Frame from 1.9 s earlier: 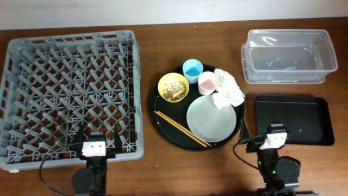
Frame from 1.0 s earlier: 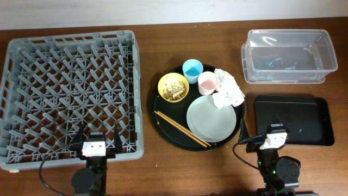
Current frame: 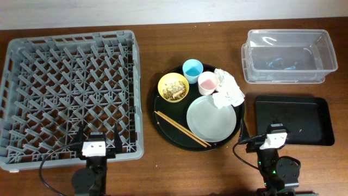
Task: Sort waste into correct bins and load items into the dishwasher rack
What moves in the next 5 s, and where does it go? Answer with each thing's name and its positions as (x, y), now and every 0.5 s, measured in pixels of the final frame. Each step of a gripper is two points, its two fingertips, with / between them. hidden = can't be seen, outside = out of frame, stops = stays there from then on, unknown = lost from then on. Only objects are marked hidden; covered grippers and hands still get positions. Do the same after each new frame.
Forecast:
robot's left gripper: (83, 126)/(113, 125) (83, 126)/(113, 125) (83, 126)/(113, 125) (83, 126)/(113, 125) (83, 126)/(113, 125) (99, 116)/(130, 125) (116, 120)/(145, 143) (132, 82)/(151, 107) (171, 76)/(193, 94) (197, 63)/(218, 82) (211, 71)/(223, 83)

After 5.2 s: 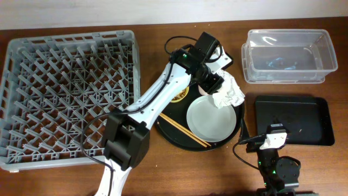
pink cup: (208, 83) (208, 83) hidden hidden hidden (156, 43) (113, 59) (108, 70) (103, 73) (104, 73) (99, 75)
robot's left gripper: (209, 76)/(220, 87) (212, 83)/(221, 93) (213, 89)/(219, 96) (217, 88)/(217, 88) (223, 74)/(223, 74) (148, 28)/(148, 28) (110, 50)/(110, 50) (98, 61)/(98, 61) (98, 65)/(98, 65) (98, 69)/(98, 67) (96, 75)/(96, 70)

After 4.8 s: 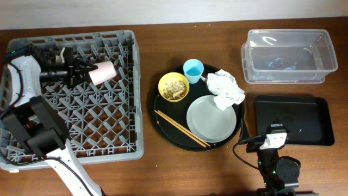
pink cup: (102, 73) (94, 78) (94, 80) (94, 82) (94, 84) (94, 87) stops
blue cup: (193, 71) (193, 71) (193, 71) (193, 71) (193, 71) (193, 71) (193, 71) (193, 71) (193, 71) (194, 66) (152, 51)
robot's left gripper: (97, 72)/(98, 68) (84, 83)/(86, 76) (72, 74)/(72, 74) (103, 62)/(103, 62) (100, 71)/(100, 71) (84, 80)/(84, 80) (93, 67)/(93, 66) (179, 56)/(194, 62) (195, 75)/(206, 83) (201, 72)/(201, 72) (168, 46)/(168, 46)

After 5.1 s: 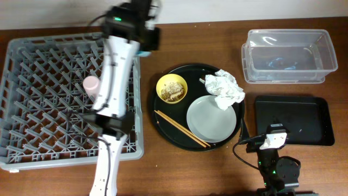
blue cup: (141, 47) (71, 54) (69, 67) (68, 76) (67, 86) (66, 90) stops
robot's left gripper: (149, 44)/(149, 44) (70, 43)/(70, 43) (60, 60)/(60, 60) (58, 78)/(56, 72) (31, 79)/(33, 72) (122, 56)/(128, 55) (195, 60)/(210, 66) (211, 76)/(225, 81) (131, 40)/(157, 38) (49, 45)/(76, 32) (43, 46)/(71, 33)
robot's right gripper: (243, 120)/(272, 117) (243, 120)/(272, 117) (243, 120)/(272, 117) (243, 120)/(272, 117) (243, 120)/(272, 117) (243, 120)/(272, 117) (243, 120)/(272, 117) (243, 120)/(272, 117) (243, 120)/(272, 117) (238, 120)/(266, 109) (251, 105)/(277, 100)

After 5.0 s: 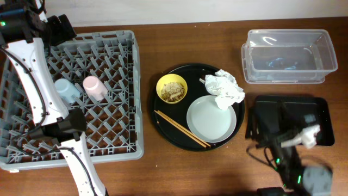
crumpled white napkin: (225, 91) (225, 91) (225, 91) (225, 91) (227, 91) (283, 55) (274, 64) stops
crumpled white napkin: (225, 82) (225, 82) hidden hidden hidden (225, 82) (225, 82) (225, 82) (226, 85) (224, 74) (234, 53)
gold foil wrapper: (219, 89) (219, 89) (219, 89) (219, 89) (219, 89) (219, 89) (219, 89) (219, 90) (221, 93) (227, 82) (244, 57)
robot's right gripper: (251, 105)/(277, 100) (219, 79)/(238, 86) (210, 93)/(225, 97) (217, 93)/(227, 95) (223, 92)/(223, 92) (278, 41)/(278, 41) (260, 41)/(285, 51) (201, 76)/(226, 71) (208, 87)/(220, 83) (213, 86)/(213, 86) (259, 40)/(259, 40)

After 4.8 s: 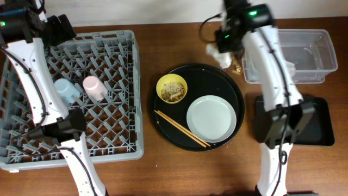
crumpled white napkin: (220, 55) (264, 49) (286, 48) (284, 50) (284, 50) hidden hidden (284, 50) (284, 50) (284, 50) hidden
gold foil wrapper: (235, 61) (262, 50) (274, 50) (271, 56) stops
robot's left gripper: (43, 46)/(71, 33) (43, 46)/(71, 33) (43, 46)/(71, 33) (43, 46)/(71, 33) (43, 46)/(71, 33) (43, 46)/(71, 33) (43, 46)/(71, 33) (43, 46)/(71, 33) (80, 37)/(99, 22) (59, 43)/(83, 29) (44, 47)/(70, 32)
robot's right gripper: (229, 46)/(229, 46) (296, 28)/(296, 28) (283, 27)/(292, 40) outside/(337, 26) (287, 41)/(309, 64) (207, 75)/(236, 80) (233, 53)/(261, 62) (302, 51)/(325, 71) (303, 51)/(326, 72) (303, 51)/(326, 72) (293, 46)/(313, 67)

